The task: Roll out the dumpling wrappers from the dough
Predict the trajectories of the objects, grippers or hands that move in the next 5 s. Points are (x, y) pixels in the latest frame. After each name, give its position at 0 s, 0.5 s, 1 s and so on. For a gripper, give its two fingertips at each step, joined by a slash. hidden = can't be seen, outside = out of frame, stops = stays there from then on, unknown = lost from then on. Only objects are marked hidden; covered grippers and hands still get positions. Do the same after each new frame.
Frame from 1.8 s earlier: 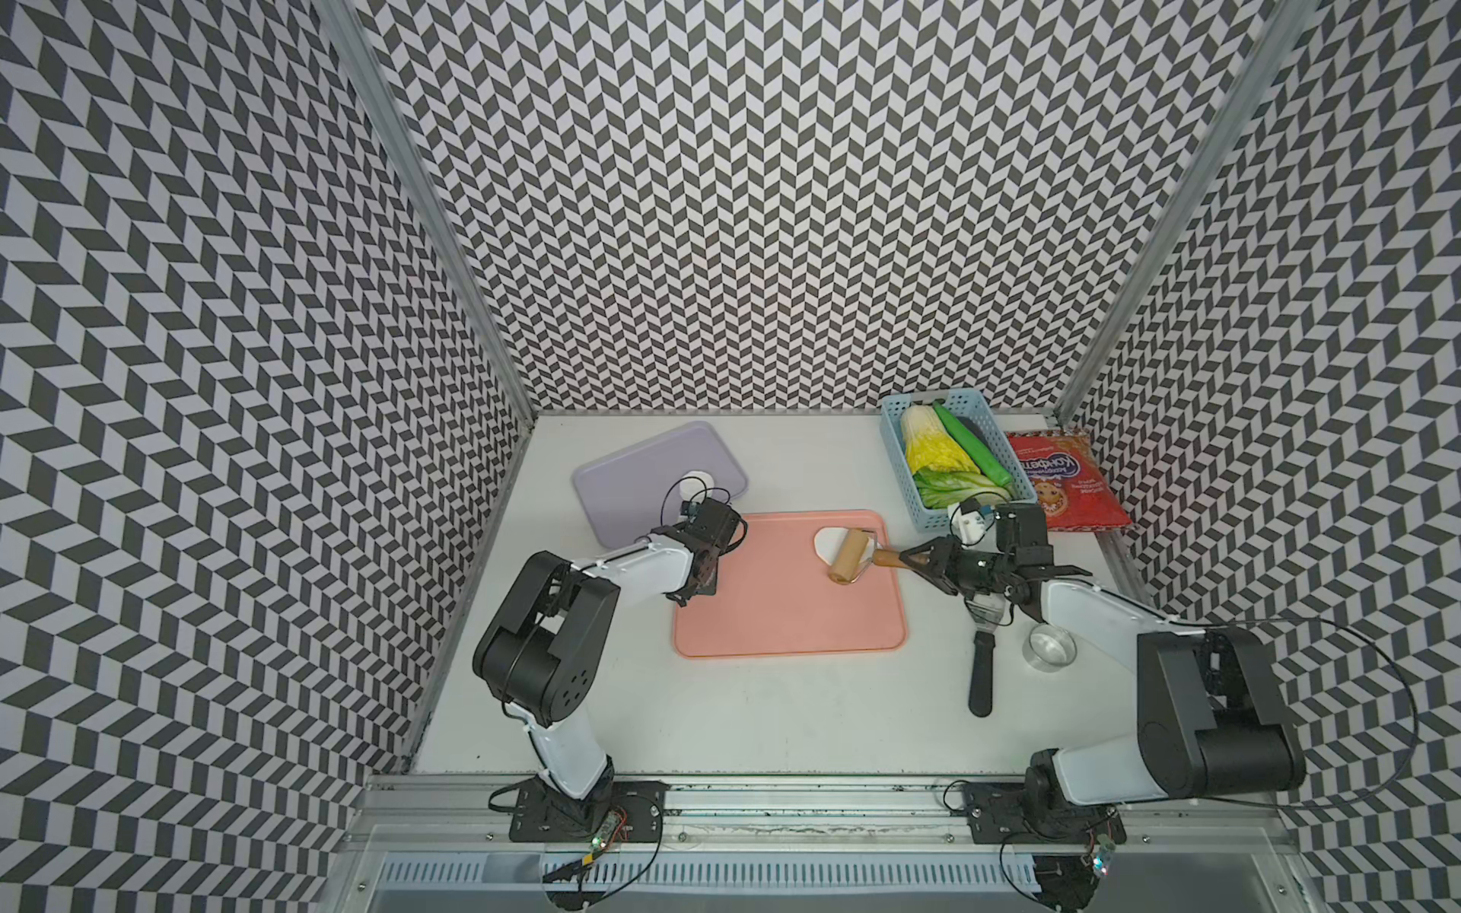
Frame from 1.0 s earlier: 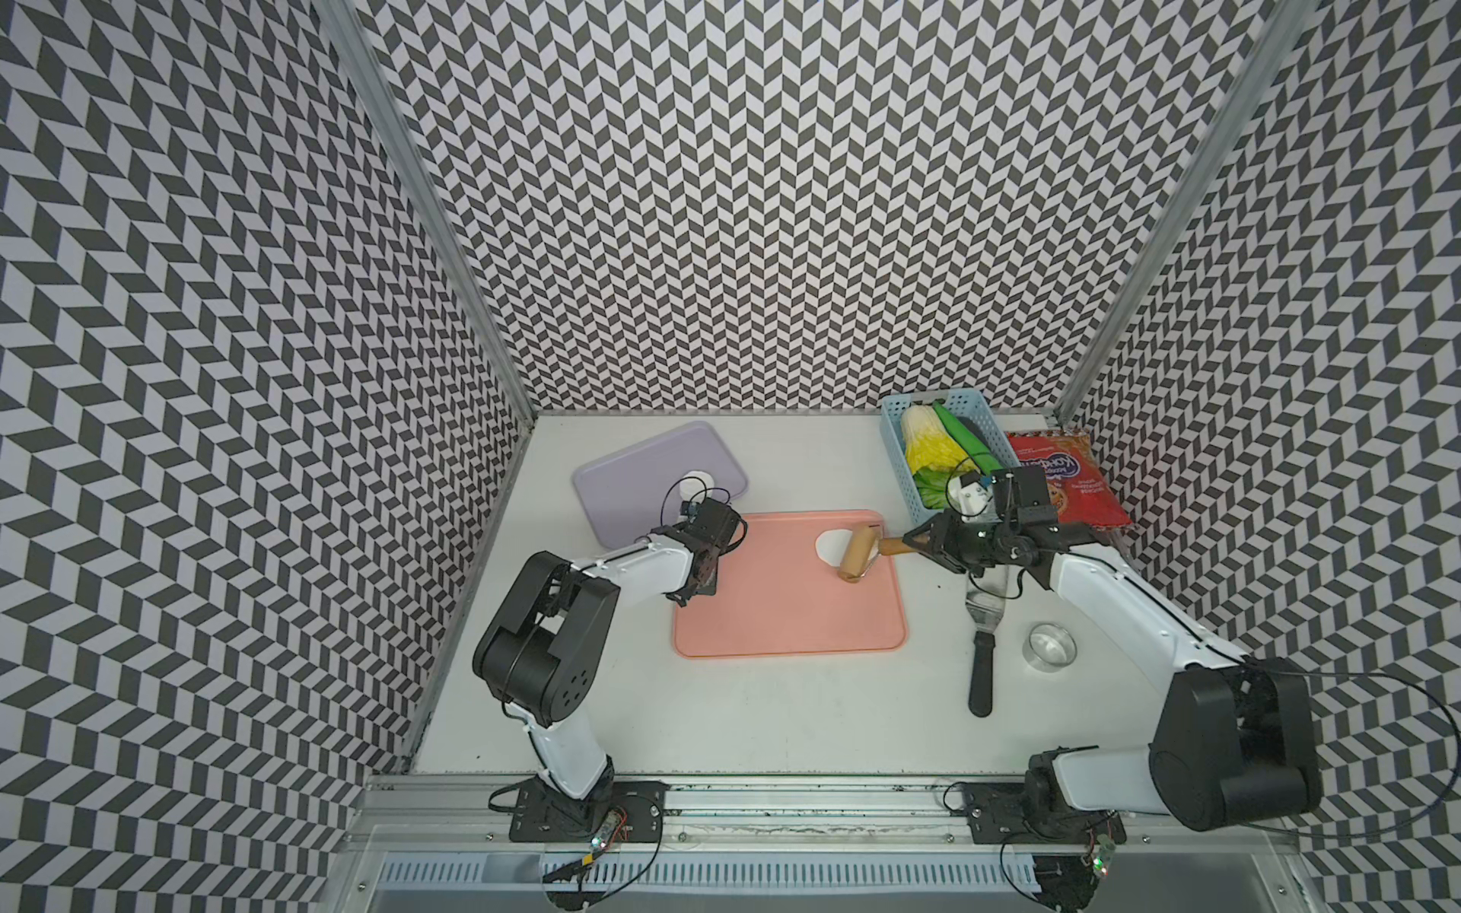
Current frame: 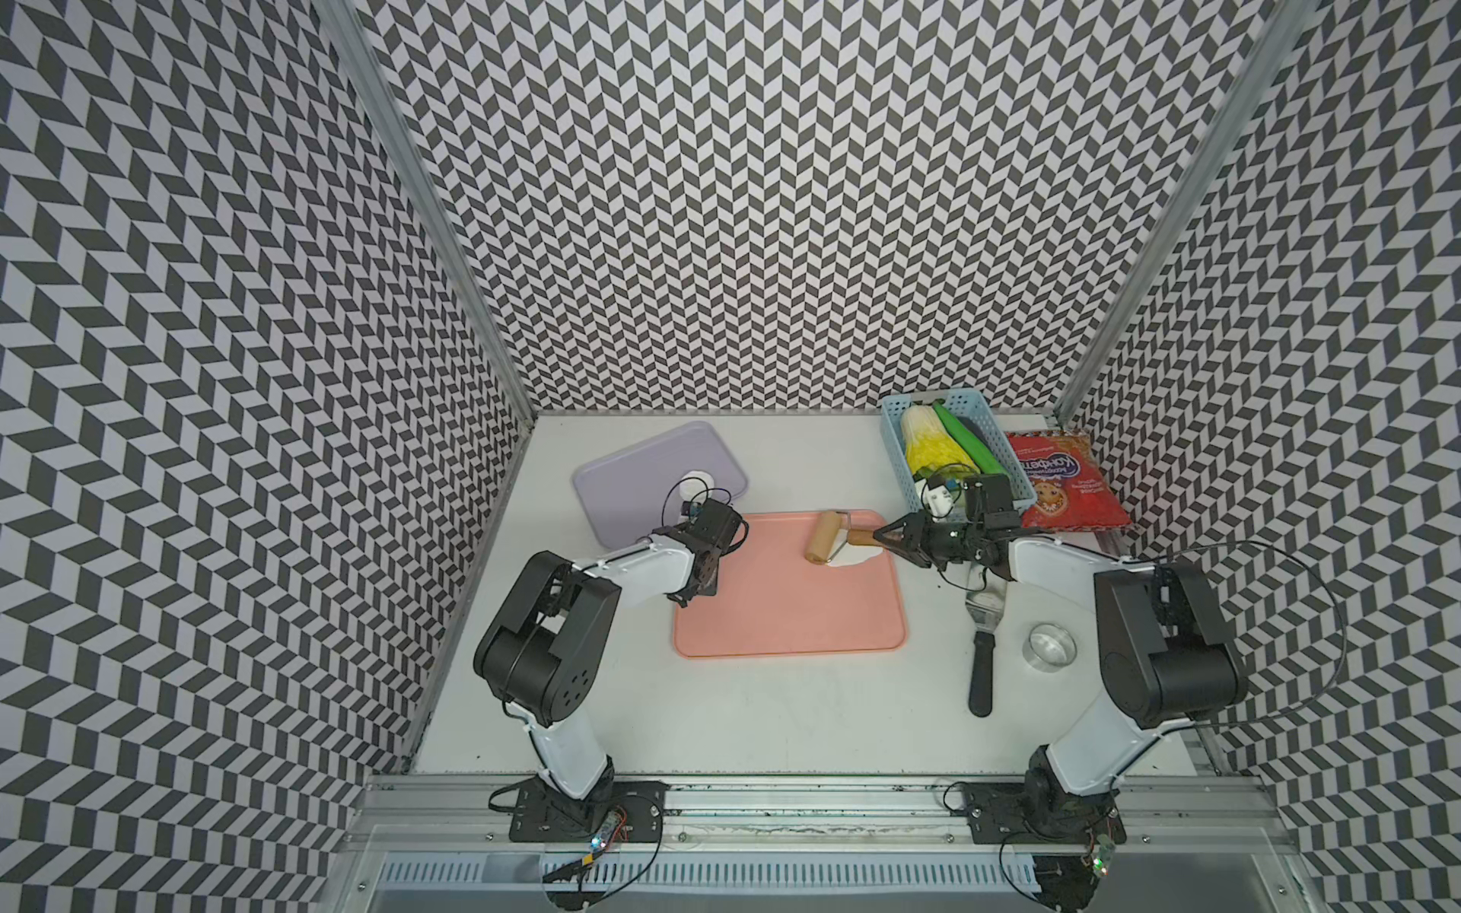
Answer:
wooden dough roller: (842, 536) (863, 548) (854, 541) (854, 544) (875, 555) (879, 553) (863, 536) stops
robot's right gripper: (876, 542)/(883, 548) (898, 553)/(905, 560) (885, 550)/(893, 557) (879, 552)/(886, 558) (914, 568)/(922, 576) (920, 537)/(929, 545) (901, 538)/(909, 547) (883, 540)/(890, 548) (872, 539)/(878, 546) (898, 535)/(906, 543) (899, 542)/(907, 550)

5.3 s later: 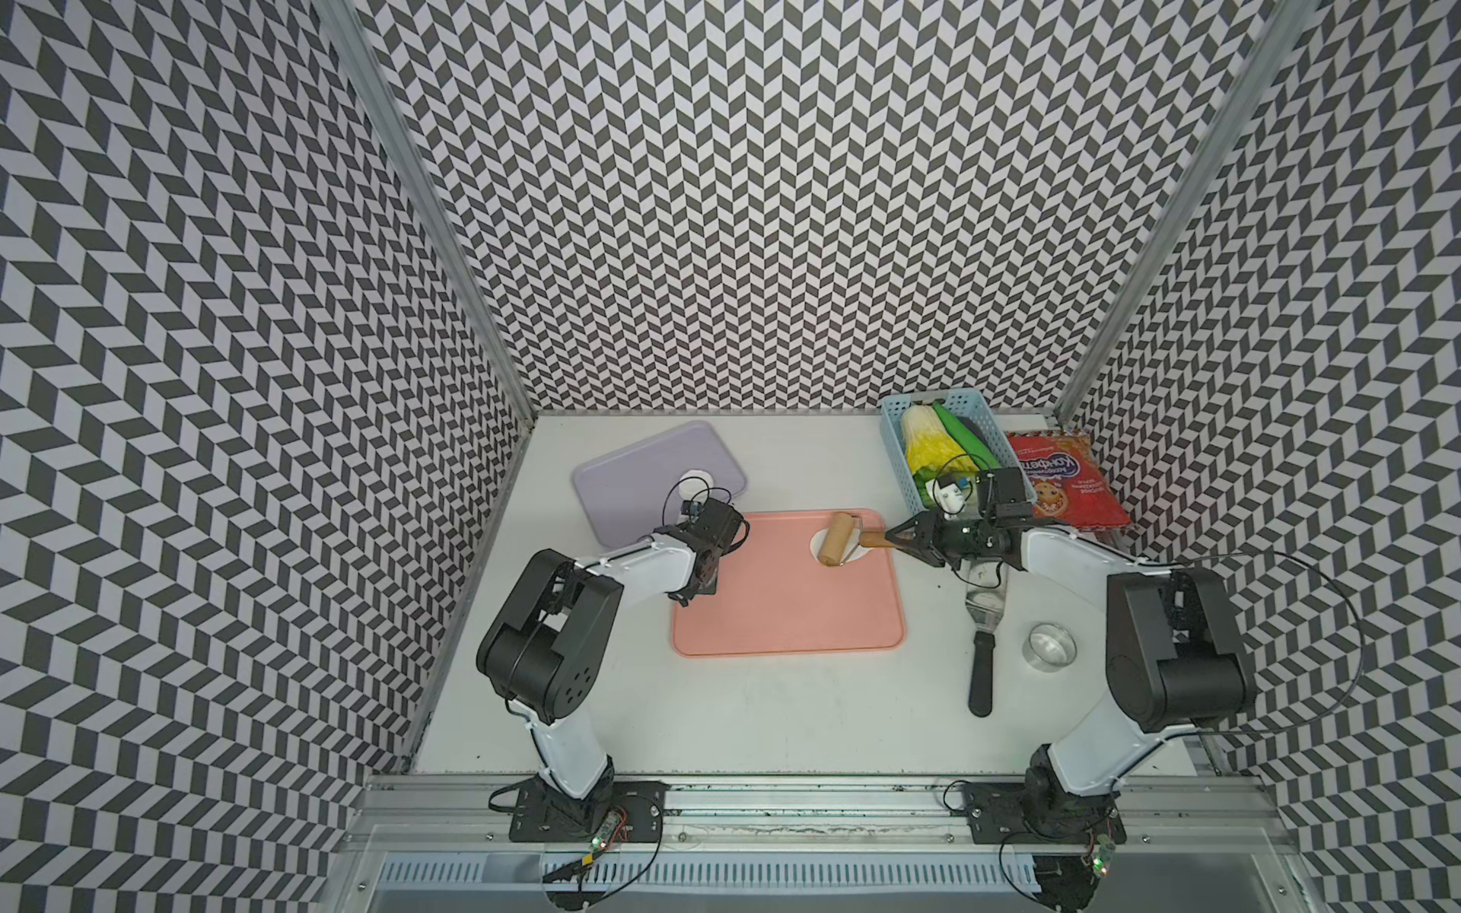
robot's right gripper: (888, 541)/(896, 548) (867, 541)/(875, 547) (867, 531)/(875, 537) (900, 536)/(908, 546) (885, 539)/(892, 547) (871, 538)/(878, 546) (903, 550)/(909, 558) (918, 552)/(924, 561) (888, 542)/(896, 550) (878, 549)/(885, 557) (862, 546)/(868, 554)

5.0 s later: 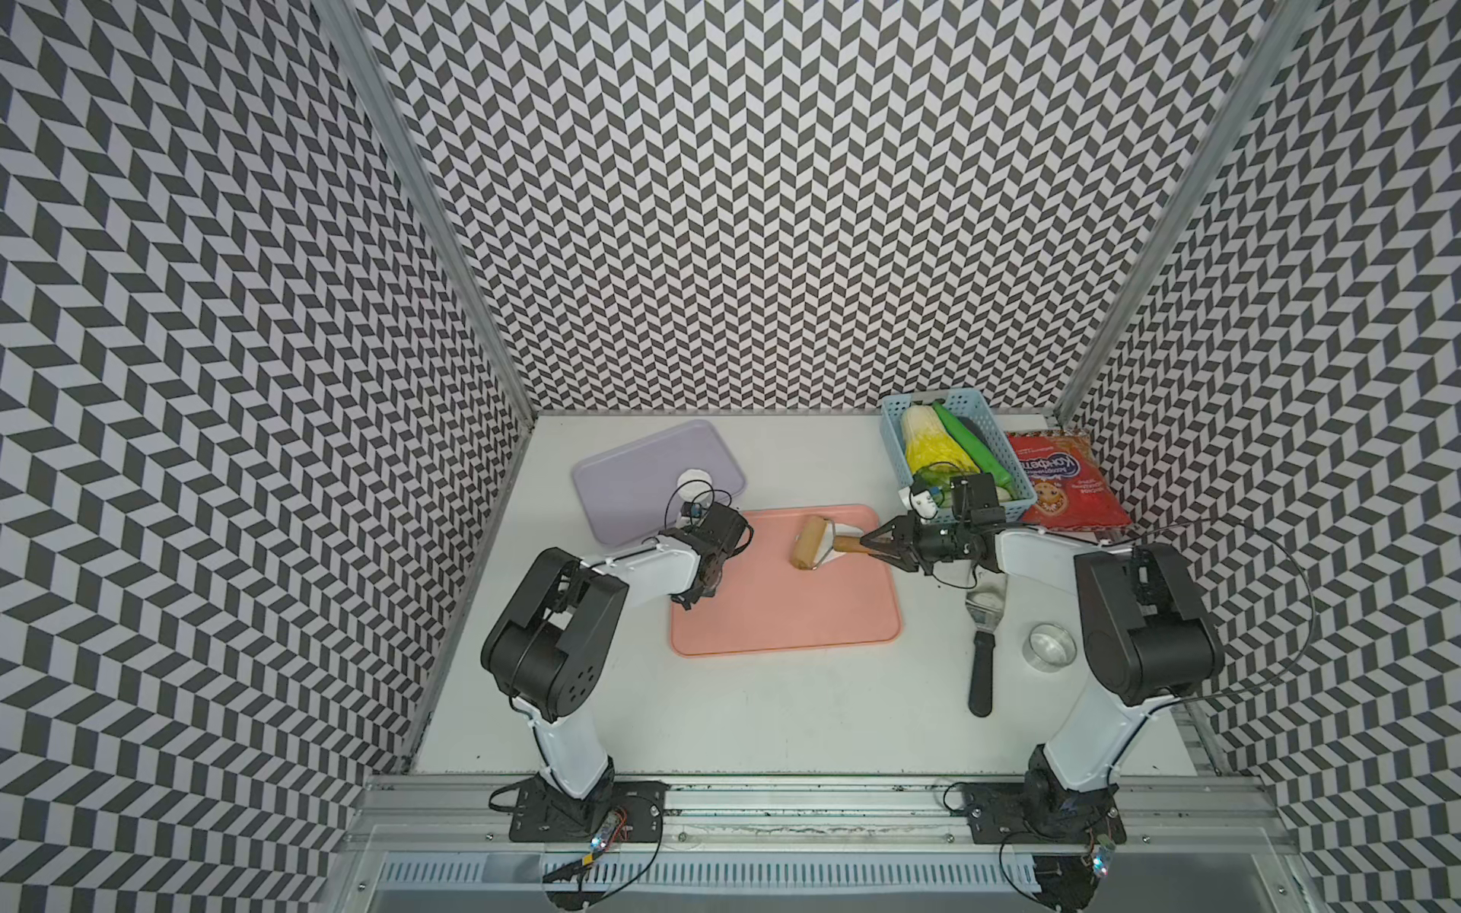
wooden dough roller: (829, 543) (855, 546) (846, 541) (835, 537) (824, 534) (865, 548) (852, 541) (858, 544) (869, 539) (863, 521) (840, 529)
robot's right gripper: (862, 546)/(868, 554) (877, 544)/(883, 553) (882, 541)/(888, 550) (871, 538)/(876, 547) (860, 535)/(866, 543) (905, 555)/(910, 565) (906, 551)/(913, 561) (877, 546)/(885, 555) (913, 553)/(921, 563) (895, 510)/(903, 520) (868, 527)/(875, 537)

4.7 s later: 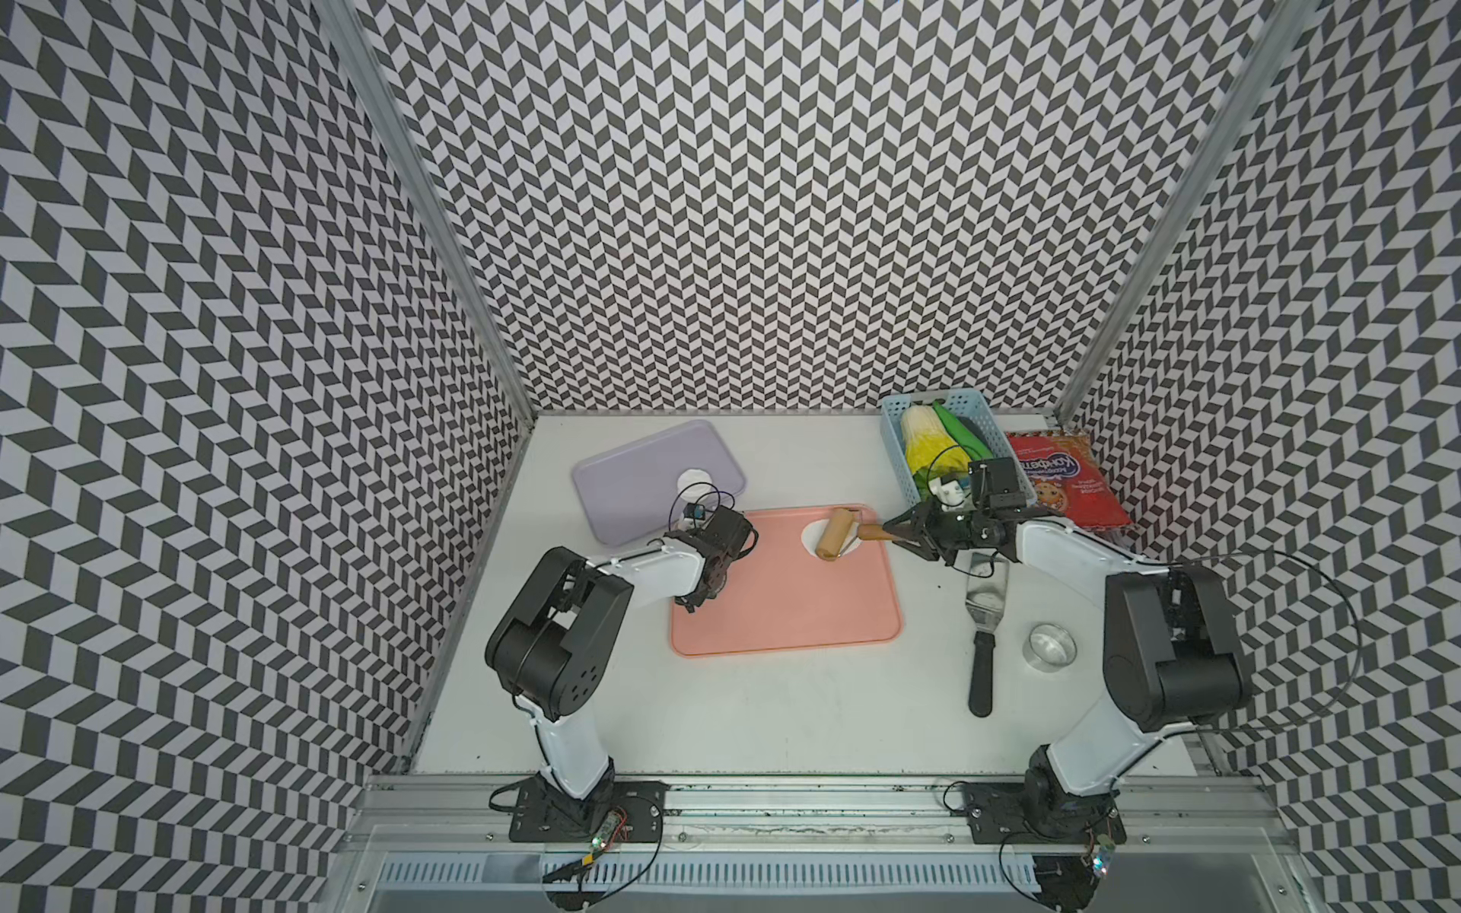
wooden dough roller: (854, 532) (831, 527) (877, 546) (903, 551) (928, 556) (945, 566) (953, 576) stops
robot's right gripper: (885, 528)/(892, 537) (861, 531)/(868, 540) (908, 547)/(915, 556) (945, 542)/(952, 553) (964, 559)/(969, 571) (976, 569)/(980, 581) (984, 584)/(999, 615) (1002, 570)/(1025, 604) (1041, 565)/(1073, 600) (1062, 613)/(1084, 642) (1082, 627)/(1101, 658)

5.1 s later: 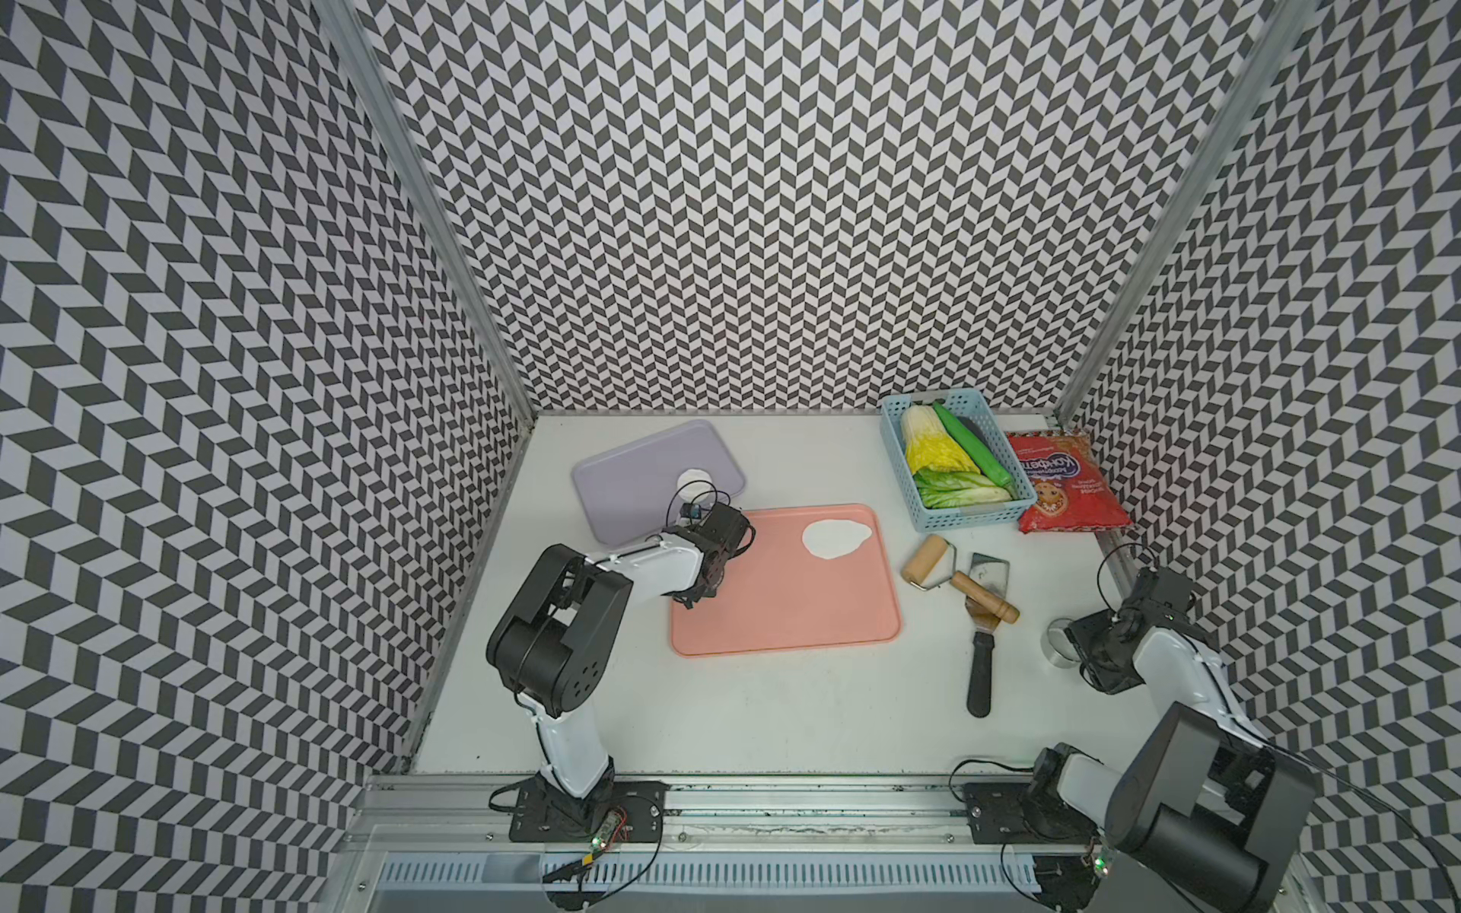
metal ring cutter: (1066, 644) (1059, 637) (1013, 548) (891, 557) (825, 569) (822, 582) (822, 582) (820, 582) (815, 582) (816, 582) (824, 545)
robot's left gripper: (668, 577)/(675, 577) (669, 577)/(675, 577) (668, 579)/(676, 579) (686, 547)/(706, 548) (738, 542)/(750, 543) (751, 547)/(764, 547) (778, 558)/(793, 559) (794, 572)/(808, 573) (797, 576)/(807, 577) (801, 574)/(802, 574) (806, 542)/(807, 542)
robot's right gripper: (1074, 639)/(1091, 668) (1065, 654)/(1067, 657) (1026, 560)/(1028, 562) (866, 549)/(869, 550) (834, 575)/(837, 575) (825, 581)/(840, 582) (834, 573)/(847, 574) (830, 574)/(843, 575) (832, 576)/(839, 577) (831, 579)/(832, 580) (837, 546)/(838, 546)

